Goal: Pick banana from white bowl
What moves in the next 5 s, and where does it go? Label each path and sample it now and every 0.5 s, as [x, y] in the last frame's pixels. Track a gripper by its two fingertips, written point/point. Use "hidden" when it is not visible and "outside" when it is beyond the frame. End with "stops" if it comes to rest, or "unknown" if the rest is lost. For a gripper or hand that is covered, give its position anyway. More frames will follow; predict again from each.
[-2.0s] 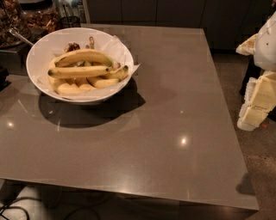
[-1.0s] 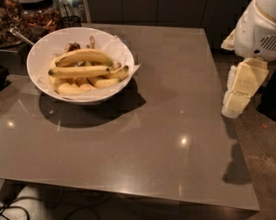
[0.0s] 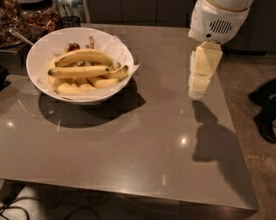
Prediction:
robot gripper: [195, 96]/[190, 36] [180, 91]/[177, 31] [148, 84]/[146, 25] [120, 78]/[119, 21] [104, 73]/[103, 18] [88, 69]/[88, 16] [77, 65]/[78, 15] [82, 67]/[83, 21] [88, 71]/[91, 26] [92, 73]/[96, 30] [93, 73]/[96, 31]

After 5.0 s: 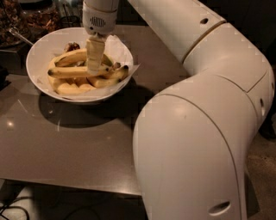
robot gripper: [93, 73]/[96, 31] [93, 69]/[95, 38] [93, 69]/[95, 42] [93, 70]/[95, 43] [93, 71]/[95, 44] [93, 72]/[94, 47] [93, 75]/[94, 52] [93, 77]/[95, 60] [94, 78]/[95, 65] stops

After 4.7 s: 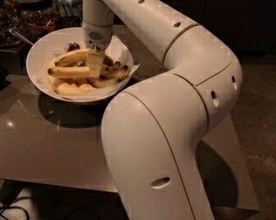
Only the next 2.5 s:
yellow banana: [81, 71] [78, 71] [75, 71] [76, 71] [78, 70] [90, 83]
robot gripper: [94, 77]/[95, 66] [93, 75]/[94, 64] [92, 73]/[92, 62] [93, 74]/[94, 62] [97, 74]/[97, 61] [110, 89]/[110, 73]

